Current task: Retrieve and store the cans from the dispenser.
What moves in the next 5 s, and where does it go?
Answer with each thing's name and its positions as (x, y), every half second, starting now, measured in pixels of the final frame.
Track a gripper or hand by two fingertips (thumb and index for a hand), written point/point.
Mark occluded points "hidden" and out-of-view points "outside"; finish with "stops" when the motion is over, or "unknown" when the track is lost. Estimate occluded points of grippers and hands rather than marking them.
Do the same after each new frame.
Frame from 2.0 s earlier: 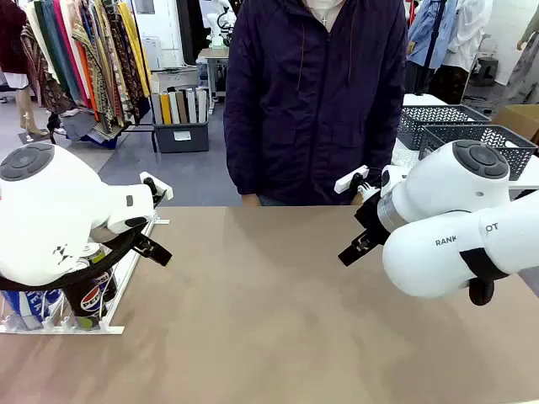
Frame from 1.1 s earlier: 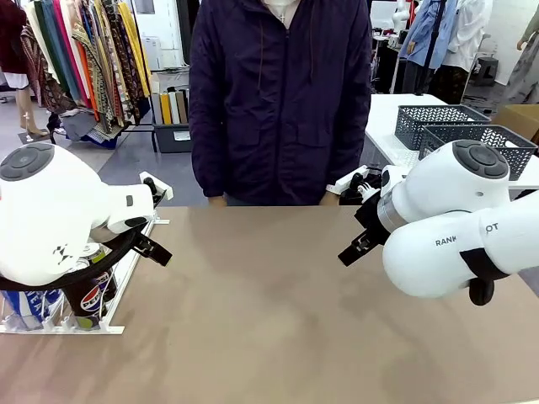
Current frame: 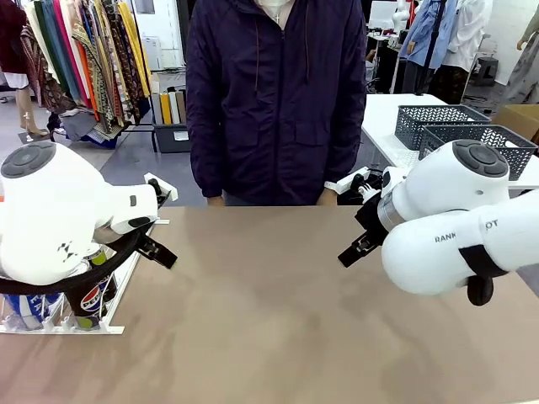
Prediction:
dark gray plastic basket: (477, 152) (477, 152) (477, 152) (477, 152) (479, 170) (482, 200) (464, 216) (447, 232) (430, 248) stops
hand on the left: (224, 213)/(219, 223) (248, 214)/(243, 224) (313, 206)/(310, 217) (411, 159)/(422, 174) (441, 149)/(457, 167) (426, 164)/(440, 184) (376, 178)/(383, 194) (325, 191)/(326, 204) (275, 205)/(269, 214) (223, 205)/(218, 215) (227, 206)/(221, 216)
hand on the right: (318, 206)/(321, 216) (331, 204)/(335, 215) (362, 190)/(367, 197) (408, 141)/(409, 150) (432, 133)/(438, 141) (440, 153)/(457, 157) (409, 169)/(421, 175) (377, 185)/(385, 192) (345, 201)/(349, 210) (328, 201)/(332, 211) (324, 202)/(328, 211)
robot's left gripper: (173, 266)/(145, 248) (169, 251)/(147, 256) outside outside outside outside outside (14, 247)/outside (14, 247)/outside (53, 255)/(5, 250) (83, 264)/(37, 257)
robot's right gripper: (371, 245)/(343, 263) (362, 225)/(332, 215) (518, 160)/(520, 115) outside outside outside stops

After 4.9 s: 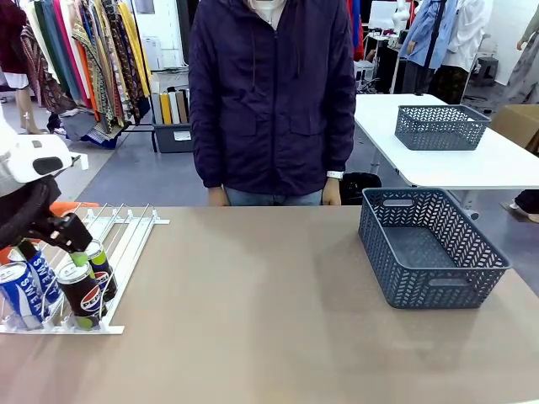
black Pepsi can: (82, 295) (82, 295) (82, 295) (82, 295) (82, 295) (83, 295) (59, 277) (26, 234) (12, 217) (93, 221) (195, 224)
black Pepsi can: (95, 271) (95, 271) (95, 271) (95, 271) (95, 271) (95, 271) (92, 279) (85, 289) (82, 293) stops
hand on the left: (227, 206)/(222, 216) (223, 207)/(218, 217) (226, 208)/(221, 218) (232, 210)/(227, 220) (252, 209)/(247, 219) (259, 207)/(253, 217) (236, 208)/(231, 218) stops
hand on the right: (323, 202)/(328, 211) (324, 200)/(328, 210) (324, 200)/(328, 208) (327, 200)/(331, 209) (349, 204)/(353, 213) (359, 206)/(363, 215) (358, 201)/(361, 211) (343, 203)/(347, 212) (335, 206)/(339, 215) stops
robot's left gripper: (81, 263)/(35, 256) (78, 264)/(32, 259) (89, 279)/(44, 276) (99, 284)/(55, 281) (99, 282)/(59, 280) (94, 284)/(65, 282) (87, 275)/(58, 274) (9, 203)/outside (2, 199)/outside outside (170, 200)/(138, 191)

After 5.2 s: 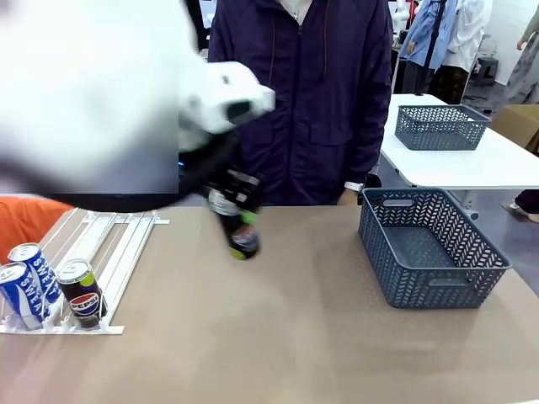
black Pepsi can: (235, 225) (282, 268) (276, 280) (274, 278) (274, 277) (275, 277) (275, 277) (284, 270) (363, 223) (414, 202) (418, 214)
hand on the left: (237, 210)/(232, 221) (237, 210)/(232, 221) (233, 210)/(228, 221) (230, 210)/(225, 220) (229, 210)/(224, 220) (244, 200)/(240, 212) (270, 212)/(254, 230) (293, 238)/(271, 264) (372, 201)/(372, 224) (392, 169)/(401, 186) (349, 162)/(353, 172)
hand on the right: (339, 206)/(343, 215) (337, 206)/(341, 215) (333, 206)/(337, 215) (331, 205)/(335, 215) (332, 205)/(336, 215) (331, 206)/(335, 215) (334, 205)/(339, 214) (344, 201)/(348, 210) outside outside (371, 206)/(376, 215)
robot's left gripper: (252, 219)/(223, 207) (293, 265)/(271, 251) (288, 277)/(268, 262) (285, 275)/(265, 261) (286, 276)/(255, 255) (277, 227)/(237, 212) (87, 137)/(67, 159) outside outside outside outside

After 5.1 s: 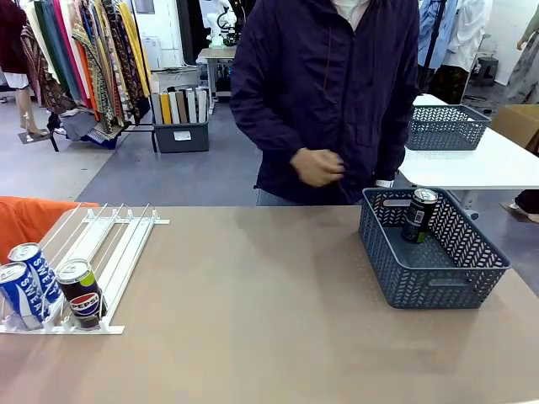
black Pepsi can: (82, 293) (82, 293) (82, 293) (82, 293) (82, 293) (82, 293) (82, 293) (81, 293) (77, 283) (49, 247) (6, 198)
hand on the left: (340, 161)/(344, 169) (250, 196)/(245, 204) (225, 205)/(220, 214) (222, 205)/(217, 215) (223, 206)/(218, 216) (235, 207)/(229, 217) (250, 208)/(244, 218) (257, 208)/(251, 218) stops
hand on the right: (371, 206)/(376, 215) (344, 205)/(349, 214) (326, 201)/(330, 210) (324, 202)/(328, 211) (325, 201)/(329, 211) (330, 201)/(334, 209) (339, 201)/(343, 209) (346, 202)/(350, 211) (349, 203)/(354, 213) stops
robot's left gripper: outside (79, 198)/(33, 211) (73, 206)/(17, 210) (78, 217)/(23, 220) (92, 260)/(40, 261) (100, 281)/(51, 284) (102, 283)/(54, 286) (97, 287)/(65, 290) (95, 286)/(63, 289) (61, 215)/(23, 221) outside

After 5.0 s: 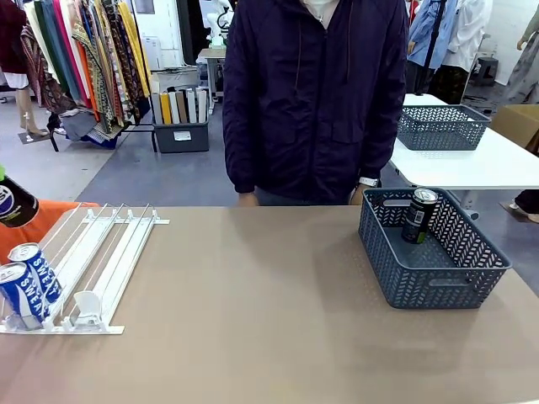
black Pepsi can: (6, 198) (8, 199) (164, 221) (239, 258) (273, 283) (274, 282) (276, 281) (276, 281) (276, 281) (322, 235) (378, 178)
hand on the left: (258, 210)/(252, 220) (257, 210)/(251, 220) (257, 210)/(251, 220) (257, 210)/(251, 221) (257, 210)/(251, 221) (257, 210)/(251, 221) (258, 210)/(252, 221) (262, 201)/(255, 208) (287, 225)/(253, 250) (330, 197)/(313, 222) (378, 154)/(390, 173)
robot's left gripper: outside (7, 180)/outside (173, 202)/(138, 206) (283, 262)/(254, 255) (289, 281)/(262, 274) (292, 279)/(262, 272) (301, 264)/(258, 256) (223, 185)/(178, 196) (8, 166)/(14, 215) outside outside

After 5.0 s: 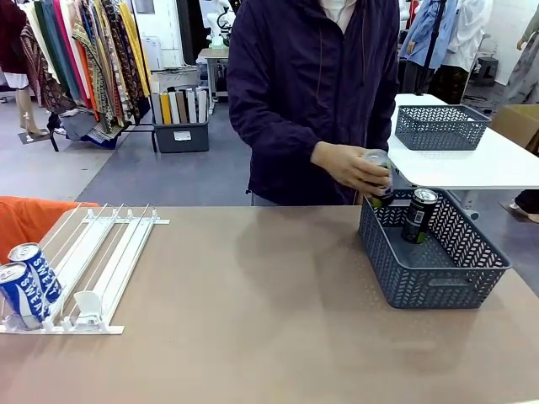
dark gray plastic basket: (430, 248) (430, 248) (430, 248) (430, 248) (430, 248) (430, 248) (430, 248) (438, 232) (459, 190) (477, 161) (479, 154)
black Pepsi can: (419, 216) (419, 217) (419, 217) (419, 217) (419, 217) (419, 217) (419, 217) (422, 205) (430, 173) (442, 152) (447, 147)
black Pepsi can: (378, 178) (393, 208) (394, 212) (394, 212) (394, 212) (394, 212) (394, 212) (399, 201) (412, 173) (435, 157) (444, 155)
hand on the left: (378, 154)/(390, 173) (402, 182)/(412, 193) (336, 175)/(337, 183) (248, 203)/(243, 212) (229, 213)/(224, 223) (236, 210)/(230, 220) (317, 195)/(311, 216) (378, 179)/(377, 204) (407, 160)/(420, 179) (450, 148)/(466, 160) (465, 145)/(482, 154)
hand on the right: (355, 203)/(359, 212) (353, 202)/(357, 211) (346, 203)/(350, 212) (332, 204)/(336, 213) (330, 203)/(335, 212) (339, 200)/(347, 206) (389, 191)/(401, 197) (415, 174)/(431, 180) (408, 145)/(425, 149) (416, 127)/(431, 132) (420, 124)/(434, 129)
robot's left gripper: outside outside outside outside outside (11, 250)/outside (18, 284)/outside (33, 282)/outside (35, 280)/outside (36, 283)/outside (29, 287)/outside

